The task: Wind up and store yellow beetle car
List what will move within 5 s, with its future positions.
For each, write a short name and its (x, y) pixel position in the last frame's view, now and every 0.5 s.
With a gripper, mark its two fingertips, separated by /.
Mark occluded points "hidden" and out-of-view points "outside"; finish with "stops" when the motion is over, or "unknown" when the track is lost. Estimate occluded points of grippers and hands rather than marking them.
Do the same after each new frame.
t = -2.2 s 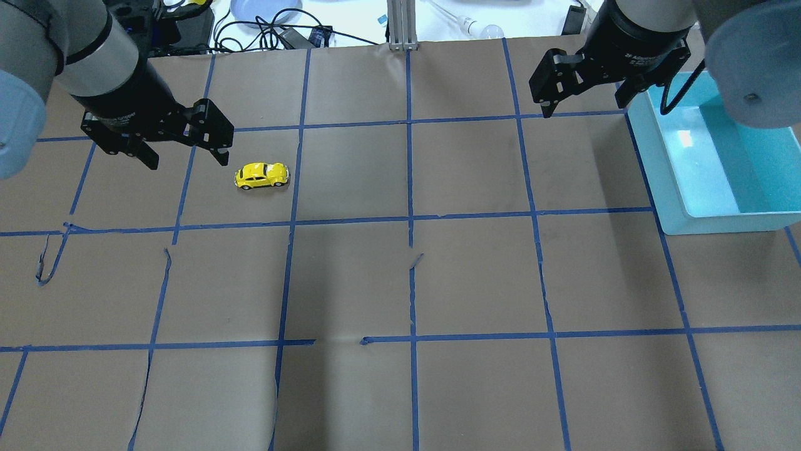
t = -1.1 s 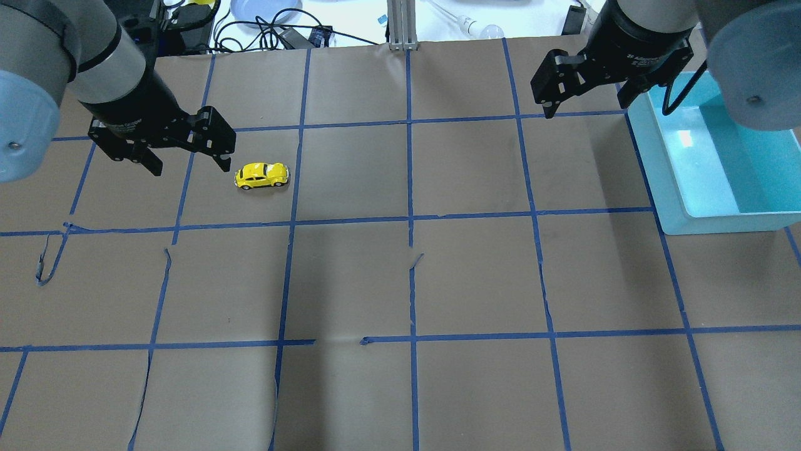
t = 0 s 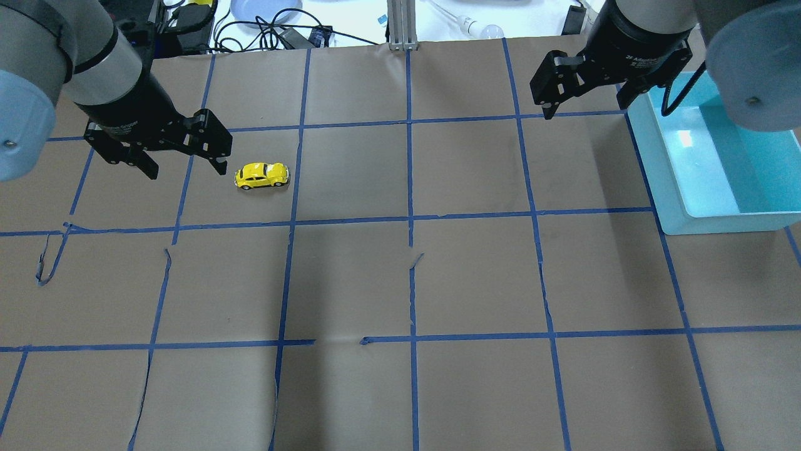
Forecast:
robot's left gripper: (161, 175)/(223, 169) (155, 169)/(219, 166) (156, 164)/(218, 158) (161, 166)/(218, 139) (188, 174)/(223, 131) (219, 165)/(237, 123) (240, 168)/(252, 129) (255, 182)/(262, 146) (257, 187)/(263, 151) (260, 188)/(264, 155) (264, 182)/(266, 164)

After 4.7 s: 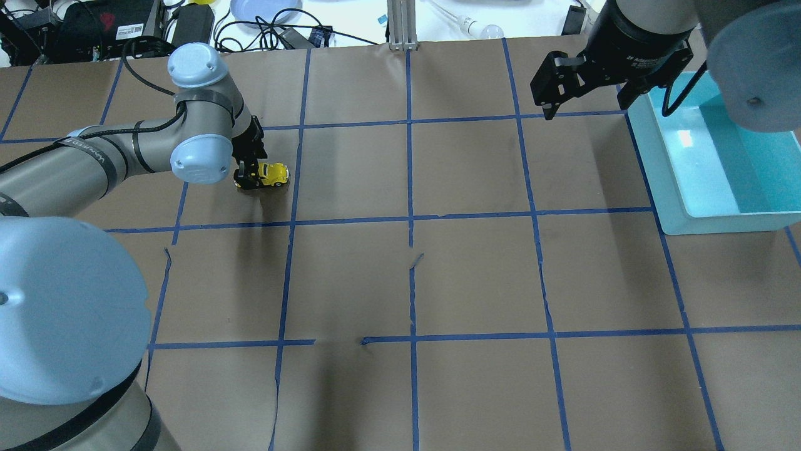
yellow beetle toy car: (262, 175) (262, 169) (290, 160) (310, 158) (312, 162) (308, 164) (303, 165) (280, 165) (256, 166) (233, 169) (213, 172)
robot's left gripper: (261, 187)/(264, 158) (263, 178)/(265, 161) (289, 162)/(289, 145) (314, 170)/(315, 152) (314, 172)/(316, 154) (312, 173)/(313, 156) (301, 174)/(303, 157) (280, 174)/(283, 157) (251, 175)/(254, 158) (231, 179)/(235, 162) (209, 183)/(213, 166)

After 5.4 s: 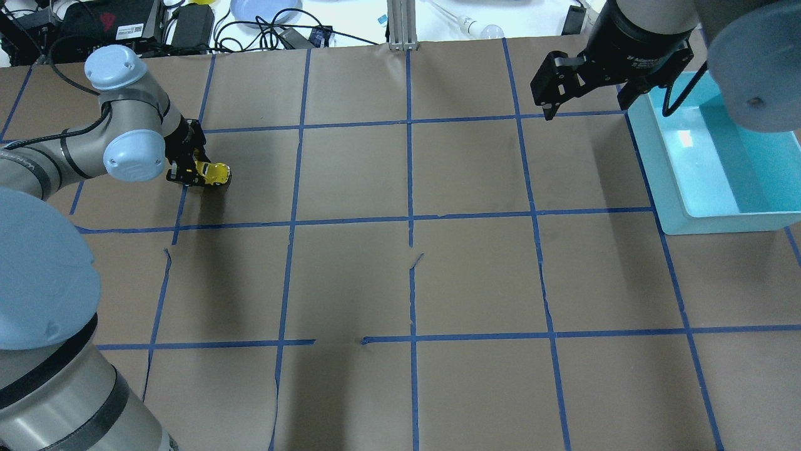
yellow beetle toy car: (204, 174) (315, 170) (431, 165) (600, 157) (607, 155) stops
robot's left gripper: (201, 182)/(206, 162) (196, 173)/(206, 136) (174, 144)/(199, 107) (130, 129)/(175, 99) (95, 113)/(154, 88) (111, 121)/(175, 106) (152, 139)/(215, 135) (156, 142)/(220, 137) (161, 152)/(224, 147) (162, 158)/(225, 154) (160, 159)/(223, 155)
robot's right gripper: (550, 113)/(619, 103) (550, 113)/(619, 103) (550, 113)/(619, 103) (550, 113)/(619, 103) (550, 113)/(618, 103) (545, 110)/(611, 99) (545, 128)/(588, 106) (591, 132)/(609, 96) (614, 146)/(609, 109) (610, 158)/(603, 122) (603, 160)/(598, 139)

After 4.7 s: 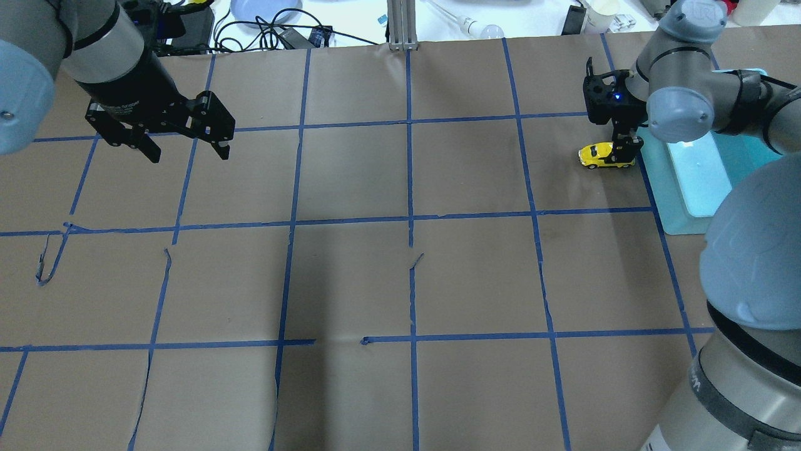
yellow beetle toy car: (607, 155) (607, 154) (614, 143) (689, 128) (724, 136) (713, 150) (704, 161) stops
robot's right gripper: (607, 163)/(600, 128) (603, 158)/(599, 141) (604, 143)/(601, 125) (677, 126)/(675, 107) (721, 139)/(718, 121) (709, 152)/(706, 135) (705, 161)/(700, 135) (714, 145)/(712, 108) (621, 123)/(642, 88) (547, 106)/(597, 85) (538, 97)/(600, 88)

